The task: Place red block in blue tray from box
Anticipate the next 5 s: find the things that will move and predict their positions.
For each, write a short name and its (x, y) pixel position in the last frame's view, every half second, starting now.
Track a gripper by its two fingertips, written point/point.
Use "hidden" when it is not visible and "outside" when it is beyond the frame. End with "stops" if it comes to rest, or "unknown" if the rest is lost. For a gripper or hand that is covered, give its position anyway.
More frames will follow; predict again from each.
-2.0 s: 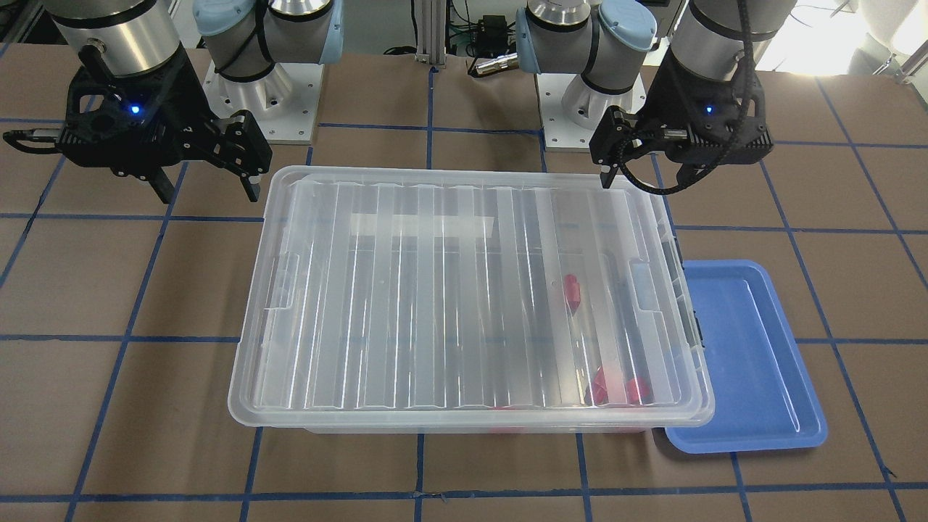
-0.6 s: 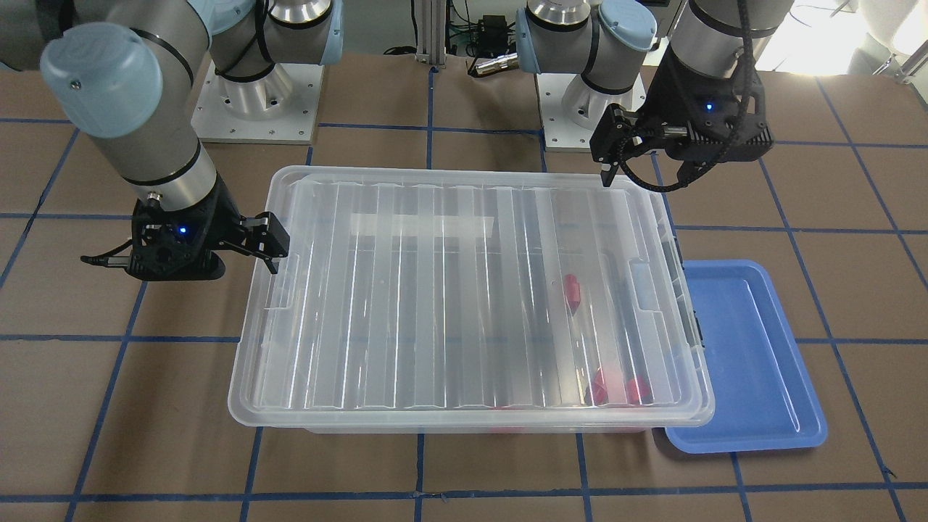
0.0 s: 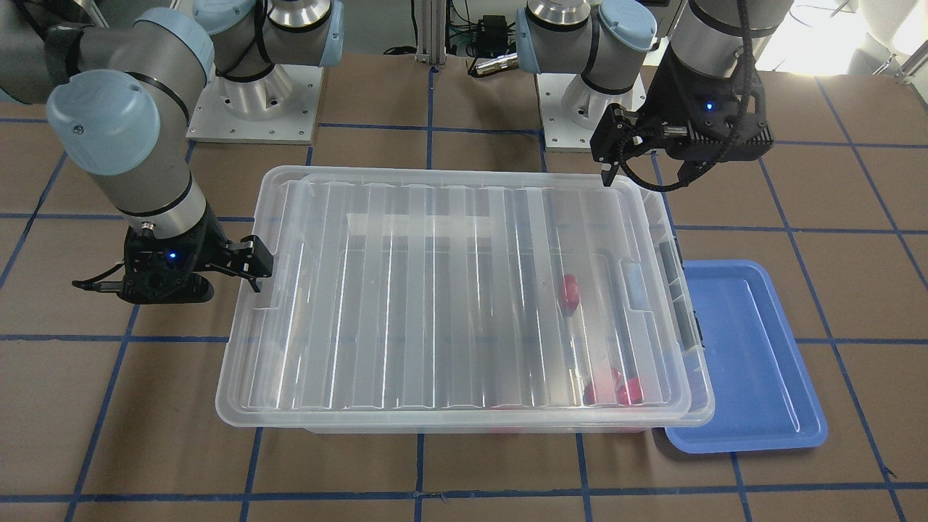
clear plastic box lid: (452, 294) (401, 294) (350, 293) (321, 293) (316, 293) stops
robot's left gripper: (678, 182)/(608, 182) (678, 182)/(609, 182) (679, 182)/(609, 182) (679, 182)/(609, 182) (678, 182)/(609, 182) (676, 204)/(607, 203) (646, 262)/(586, 259) (626, 267)/(571, 265) (613, 274)/(561, 272) (606, 278)/(556, 276) (602, 284)/(553, 283)
robot's right gripper: (256, 286)/(191, 288) (200, 289)/(131, 289) (142, 287)/(71, 285) (112, 285)/(40, 281) (107, 282)/(34, 278) (133, 234)/(49, 233) (220, 207)/(138, 208) (240, 207)/(161, 207) stops

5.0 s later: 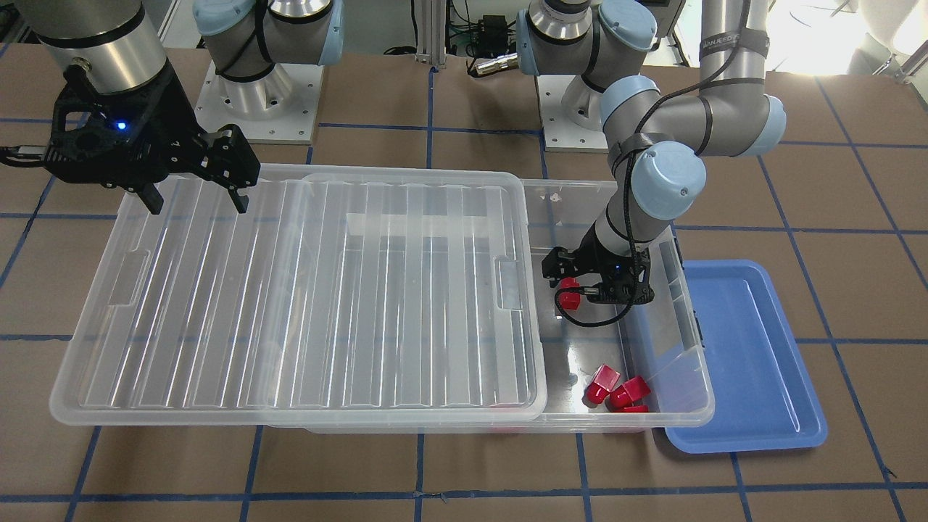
clear plastic box lid: (310, 293) (310, 293) (310, 293) (310, 293) (310, 293) (310, 293) (310, 293) (310, 293) (310, 293) (311, 293) (352, 294)
red block: (570, 291) (570, 293) (570, 295) (579, 298) (596, 301) (670, 297) (736, 295) (732, 311) (729, 327) (725, 342) (725, 342)
robot's left gripper: (602, 284)/(553, 283) (601, 288)/(553, 288) (596, 293)/(550, 293) (579, 296)/(561, 296) (600, 299)/(580, 298) (655, 286)/(633, 286) (745, 293)/(724, 291) (750, 326)/(732, 324) (748, 337)/(728, 336) (792, 320)/(739, 316) (768, 276)/(707, 275)
robot's right gripper: (241, 207)/(163, 208) (241, 207)/(163, 208) (241, 207)/(163, 208) (241, 207)/(163, 208) (241, 207)/(163, 208) (241, 207)/(163, 208) (240, 208)/(162, 209) (173, 219)/(92, 220) (53, 239)/outside (84, 257)/(18, 259) (129, 266)/(67, 268)

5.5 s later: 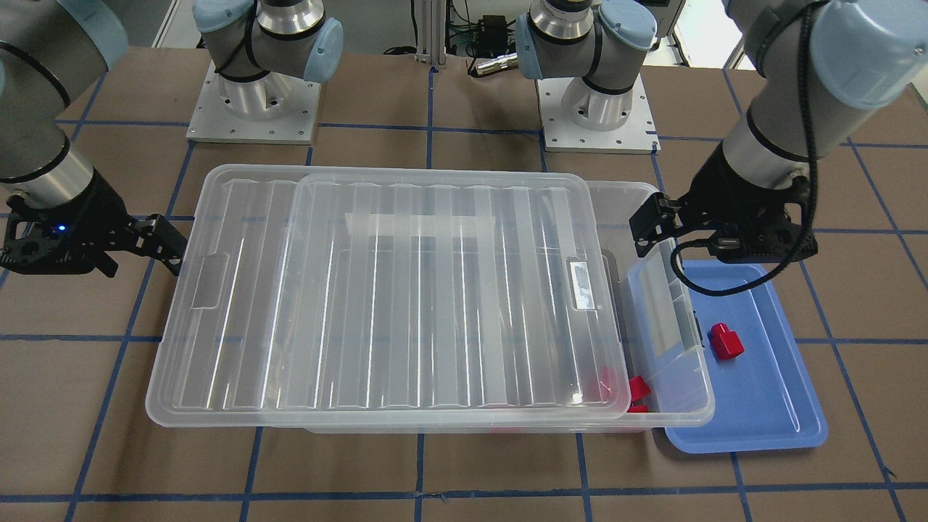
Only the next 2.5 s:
clear plastic box lid: (390, 294) (429, 293) (456, 293) stops
robot's left gripper: (707, 250)/(642, 252) (654, 225)/(584, 226) (672, 212)/(603, 213) (688, 200)/(618, 204) (689, 185)/(619, 189) (687, 185)/(616, 189)
robot's right gripper: (176, 270)/(115, 271) (229, 268)/(168, 271) (245, 265)/(182, 270) (253, 234)/(182, 240) (273, 186)/(195, 192) (276, 187)/(198, 192)

